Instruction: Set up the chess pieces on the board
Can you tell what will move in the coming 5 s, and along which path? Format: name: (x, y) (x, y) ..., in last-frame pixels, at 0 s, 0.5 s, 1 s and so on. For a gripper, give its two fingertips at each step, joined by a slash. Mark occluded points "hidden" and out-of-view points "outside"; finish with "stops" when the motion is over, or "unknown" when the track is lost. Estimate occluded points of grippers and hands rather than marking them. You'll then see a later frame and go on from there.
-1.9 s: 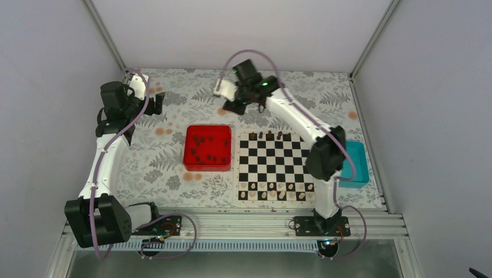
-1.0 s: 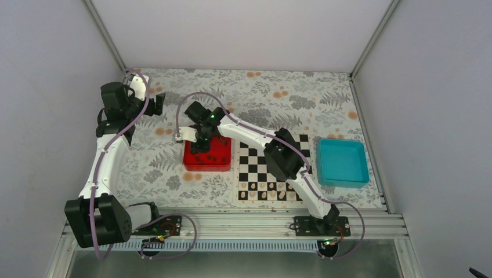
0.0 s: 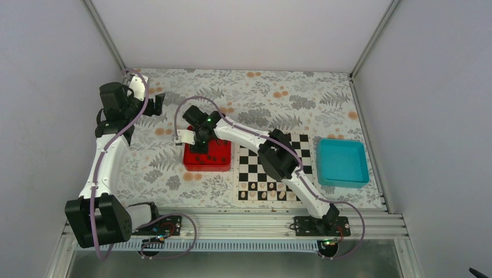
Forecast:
robot's right gripper: (192, 151)/(192, 150) (211, 126)/(211, 124) (290, 111)/(291, 110) (297, 132)/(298, 131) (296, 136)/(297, 135) (295, 138)/(300, 133) (246, 96)/(252, 85) (204, 137)/(205, 128) (198, 144)/(199, 134) (197, 145)/(198, 136) (196, 147)/(197, 140)

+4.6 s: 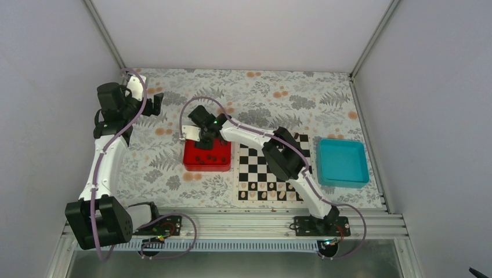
robot's right gripper: (198, 146)/(199, 137) (196, 146)/(196, 141) (197, 142)/(197, 140) (235, 96)/(236, 94) (239, 126)/(240, 124) (243, 134)/(243, 133) (243, 134)/(243, 133) (242, 135)/(242, 134) (242, 137)/(244, 132) (208, 127)/(209, 117) (204, 142)/(205, 134)

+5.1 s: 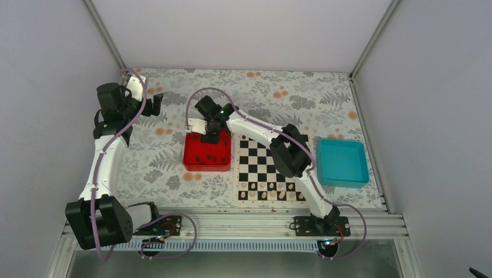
dark chess piece: (203, 140) hidden hidden hidden hidden hidden hidden hidden hidden (304, 137) (304, 137)
robot's right gripper: (203, 142)/(204, 133) (203, 145)/(204, 136) (201, 142)/(202, 136) (203, 135)/(204, 133) (283, 103)/(284, 102) (302, 128)/(304, 127) (303, 137)/(304, 136) (303, 136)/(304, 135) (304, 135)/(305, 134) (303, 136)/(305, 135) (303, 122)/(310, 117)

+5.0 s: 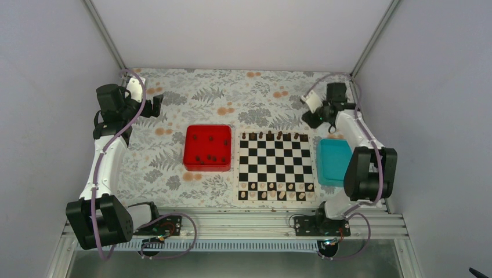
robot's right gripper: (302, 119)/(309, 113) (220, 108)/(224, 94) (195, 142)/(197, 128) (195, 144)/(197, 130) (193, 144)/(195, 130) (193, 137)/(194, 135) (204, 114)/(205, 113) (239, 136)/(240, 135) (240, 140)/(241, 138) (242, 142)/(242, 140) (243, 143)/(243, 142)

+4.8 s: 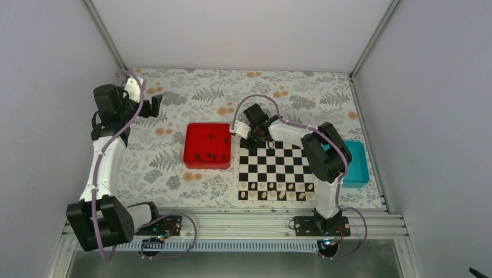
robot's right gripper: (242, 143)/(243, 142) (243, 144)/(243, 142) (238, 132)/(241, 125) (207, 127)/(210, 117) (207, 139)/(210, 129) (209, 143)/(211, 133) (209, 139)/(210, 136) (221, 123)/(221, 121) (254, 132)/(254, 130) (252, 139)/(252, 138) (252, 142)/(252, 141)

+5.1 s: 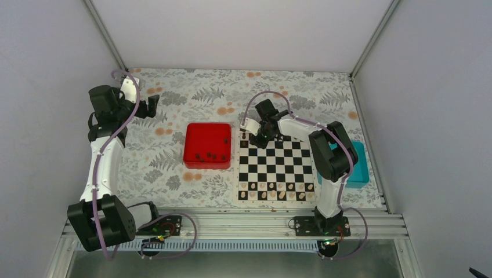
robot's left gripper: (133, 89)/(158, 96) (133, 89)/(158, 96) (133, 89)/(158, 96) (133, 89)/(158, 96) (133, 89)/(158, 96) (133, 89)/(158, 96) (133, 89)/(157, 96) (132, 89)/(157, 96) (139, 89)/(159, 96) (179, 95)/(179, 95) (194, 105)/(194, 105)
robot's right gripper: (252, 143)/(252, 141) (251, 145)/(253, 142) (241, 126)/(244, 119) (214, 135)/(216, 126) (218, 137)/(219, 125) (223, 146)/(224, 134) (224, 148)/(225, 137) (223, 146)/(223, 135) (223, 143)/(224, 133) (236, 152)/(237, 151) (235, 154)/(236, 154)

